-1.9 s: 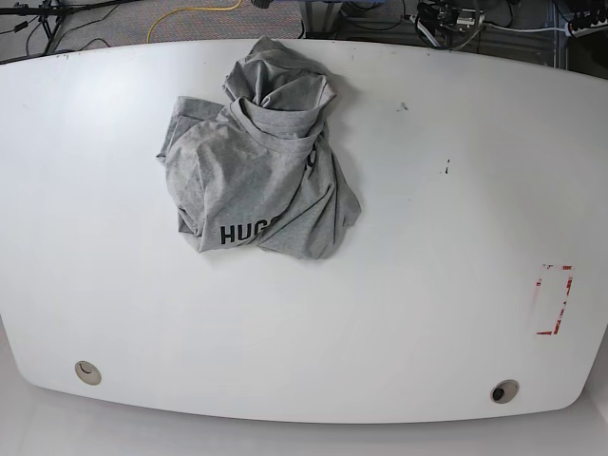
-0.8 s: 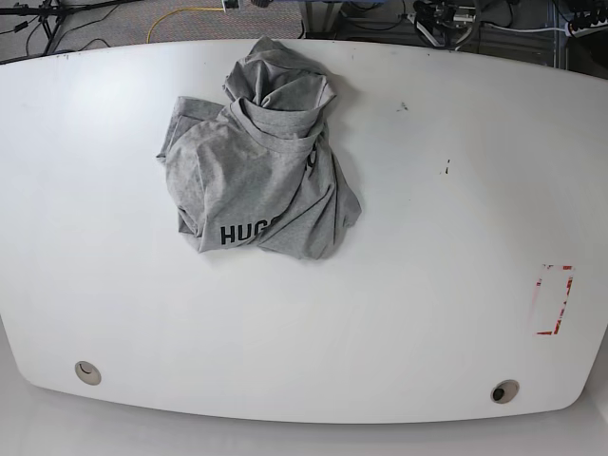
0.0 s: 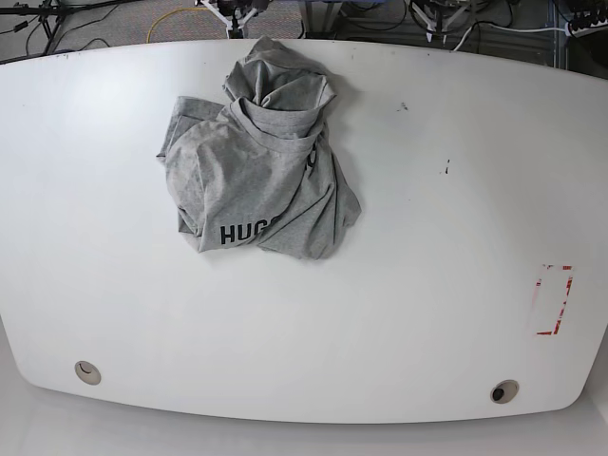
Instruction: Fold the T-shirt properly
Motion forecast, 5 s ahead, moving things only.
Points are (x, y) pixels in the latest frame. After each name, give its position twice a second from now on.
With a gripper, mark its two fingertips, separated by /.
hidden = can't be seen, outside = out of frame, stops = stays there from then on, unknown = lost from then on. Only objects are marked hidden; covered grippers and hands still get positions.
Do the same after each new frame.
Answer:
robot's left gripper: (433, 13)/(420, 12) (437, 21)/(424, 20) (444, 7)/(431, 6) outside outside outside outside (468, 41)/(449, 36) (465, 97)/(425, 86) (459, 124)/(419, 110) (473, 129)/(432, 116)
robot's right gripper: (252, 9)/(244, 10) (246, 3)/(237, 3) outside outside outside outside outside (193, 38)/(181, 39) (203, 92)/(168, 94) (238, 117)/(203, 122) (266, 121)/(232, 128)

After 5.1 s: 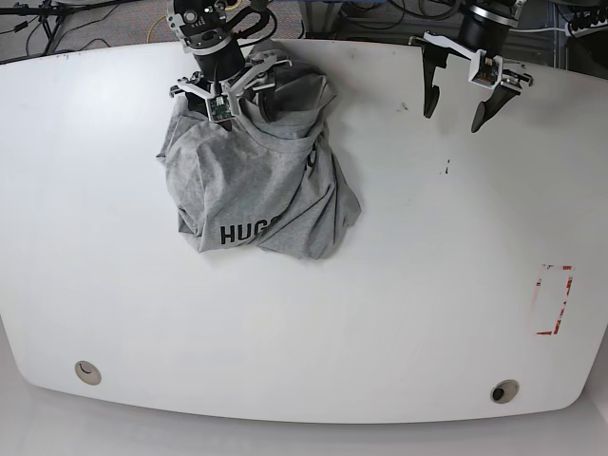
grey T-shirt: (260, 162) (260, 162) (260, 161) (260, 168) (259, 178) (262, 197) (263, 222) (267, 249) (263, 273) (258, 297) (274, 310)
robot's left gripper: (473, 129)/(432, 116) (478, 129)/(437, 116) (478, 128)/(437, 116) (478, 128)/(437, 116) (451, 123)/(413, 108) (420, 128)/(383, 110) (372, 146)/(337, 124) (361, 175)/(326, 155) (344, 174)/(311, 158) (339, 176)/(306, 162) (333, 178)/(302, 164)
robot's right gripper: (265, 119)/(232, 126) (265, 111)/(232, 117) (256, 109)/(253, 109) (254, 123)/(252, 124) (253, 179)/(251, 180) (263, 228)/(261, 228) (283, 287)/(281, 288) (287, 356)/(285, 357) (275, 426)/(273, 427) outside outside

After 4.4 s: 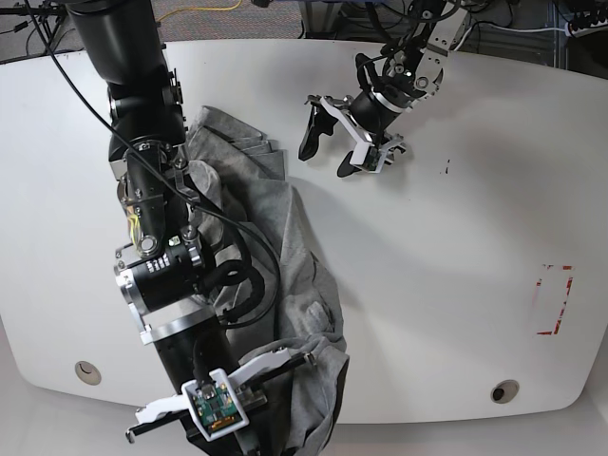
grey T-shirt: (255, 294) (271, 307) (287, 320) (298, 326) (299, 327) (299, 328) (299, 328) (299, 328) (297, 327) (299, 328) (310, 332)
robot's left gripper: (339, 176)/(306, 162) (339, 180)/(307, 166) (313, 179)/(282, 163) (306, 191)/(275, 176) (325, 198)/(293, 186) (347, 203)/(315, 194) (361, 227)/(328, 220) (355, 244)/(322, 237) (343, 236)/(335, 235) (341, 239)/(340, 239) (377, 260)/(375, 260)

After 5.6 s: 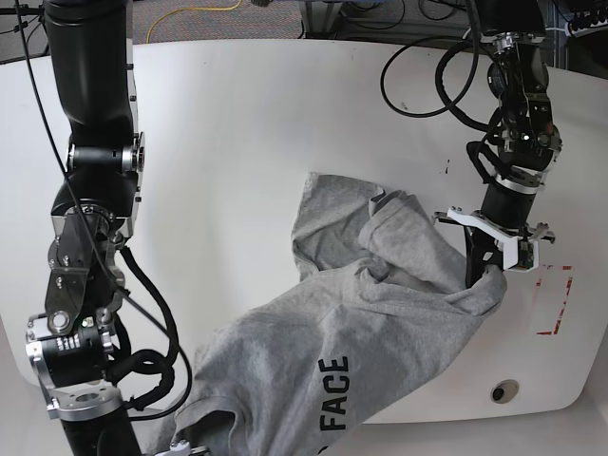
grey T-shirt: (340, 339) (371, 331) (410, 367) (418, 408) (366, 397) (337, 297) (334, 256) (336, 225) (337, 205) (337, 192) (337, 189)
robot's left gripper: (474, 292)/(472, 292) (540, 313)/(538, 312) (606, 366)/(606, 366) outside (605, 398)/(603, 398) (538, 287)/(536, 286) (512, 212)/(511, 212) (502, 156)/(501, 156) (506, 111)/(505, 110) (504, 105)/(500, 103) (517, 120)/(489, 109)
robot's right gripper: outside outside outside outside outside (91, 394)/(89, 394) (83, 301)/(81, 301) (95, 218)/(93, 218) (108, 176)/(106, 176) (120, 150)/(119, 150) (153, 132)/(105, 134)

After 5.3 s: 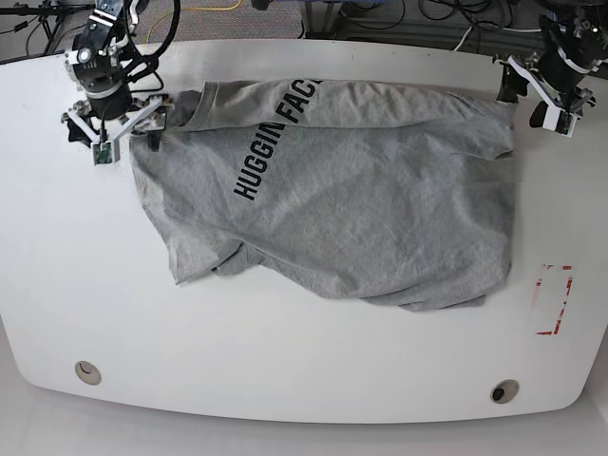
grey T-shirt: (337, 188) (337, 187) (337, 185) (337, 184) (338, 182) (338, 182) (338, 182) (337, 182) (336, 182) (336, 182) (338, 172)
robot's left gripper: (530, 129)/(501, 118) (525, 124)/(498, 106) (526, 110)/(499, 93) (550, 107)/(524, 89) (565, 135)/(537, 119) (601, 232)/(571, 228) (573, 302)/(547, 309) (524, 307)/(500, 314) (509, 287)/(485, 293) (488, 286)/(468, 289) (502, 248)/(489, 248)
robot's right gripper: (152, 152)/(108, 154) (149, 182)/(106, 182) (160, 190)/(121, 188) (167, 188)/(129, 186) (168, 190)/(145, 189) (158, 193)/(156, 193) stops

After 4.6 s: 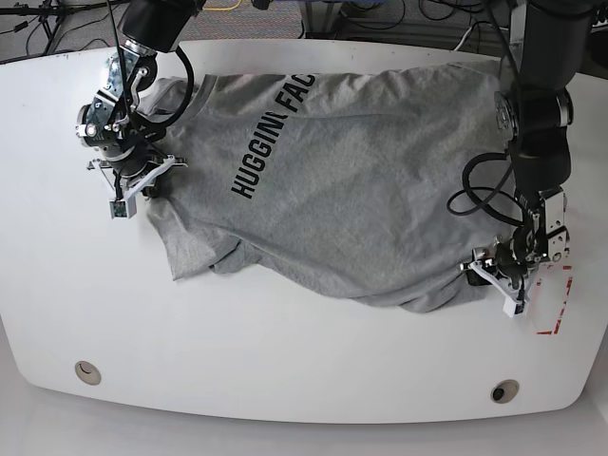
grey T-shirt: (336, 181) (338, 169) (339, 167) (341, 168) (341, 168) (341, 168) (343, 168) (349, 179) (353, 203) (356, 249) (337, 370)
robot's left gripper: (486, 281)/(472, 282) (508, 238)/(491, 237) (520, 258)/(492, 255) (529, 261)/(504, 265) (518, 251)/(494, 255) (497, 250)/(488, 251) (502, 251)/(500, 252) (513, 297)/(511, 297) (538, 327)/(536, 327) (561, 389)/(559, 389) outside
robot's right gripper: (154, 194)/(152, 194) (153, 195)/(151, 195) (153, 197)/(151, 197) (162, 199)/(161, 199) (161, 198)/(160, 198) (161, 198)/(159, 198) (156, 205)/(155, 205) (140, 227)/(138, 227) (117, 251)/(116, 252) (104, 315)/(102, 315) (56, 423)/(54, 424)

